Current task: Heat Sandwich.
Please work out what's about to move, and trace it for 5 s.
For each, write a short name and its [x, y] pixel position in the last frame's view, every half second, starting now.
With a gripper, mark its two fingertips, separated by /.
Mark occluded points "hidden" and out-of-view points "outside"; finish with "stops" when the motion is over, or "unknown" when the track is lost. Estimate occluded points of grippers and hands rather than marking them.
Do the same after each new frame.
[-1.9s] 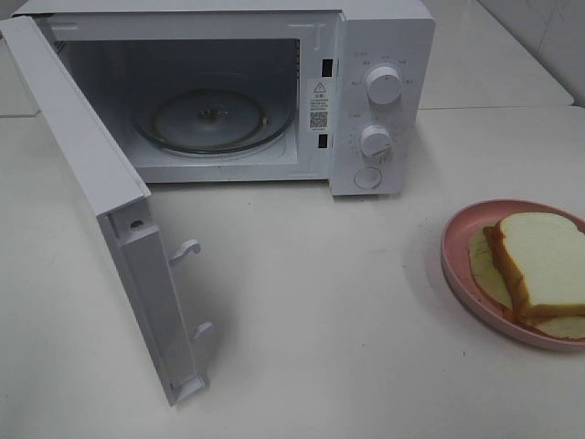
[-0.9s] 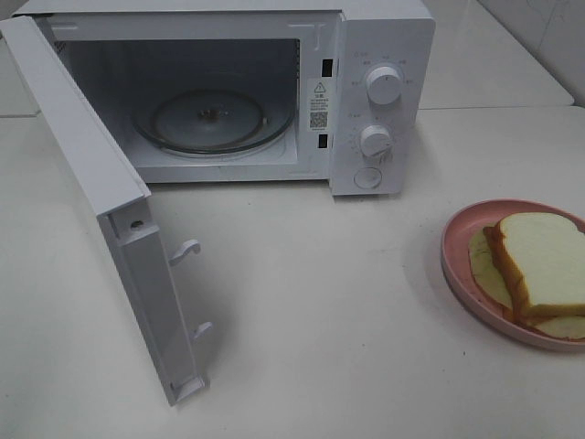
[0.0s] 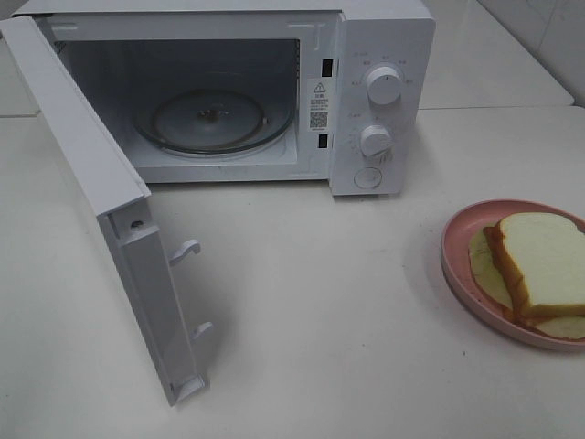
white microwave door: [101, 203] [101, 203] [101, 203] [101, 203] [101, 203] [101, 203] [101, 203] [113, 196] [133, 185] [160, 152] [186, 119]
black robot gripper: outside outside outside outside outside outside outside outside [135, 211]/[133, 197] [219, 169]/[218, 153] [303, 126]/[302, 110]

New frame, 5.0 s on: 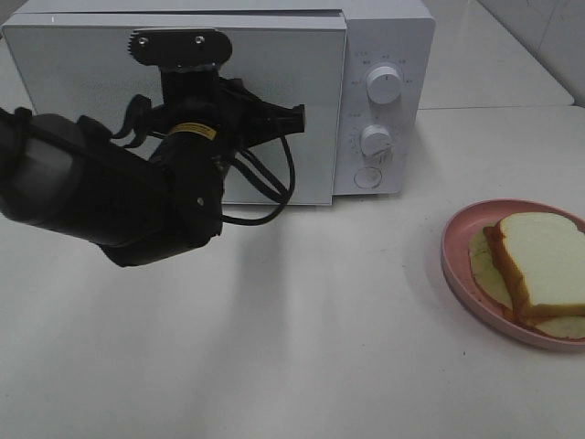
black robot gripper: [303, 126]/[302, 110] [329, 126]/[329, 111] [330, 126]/[329, 111] [336, 109]/[335, 92] [389, 139]/[389, 123] [327, 163]/[332, 148] [281, 91]/[285, 74] [160, 40]/[164, 25] outside outside outside

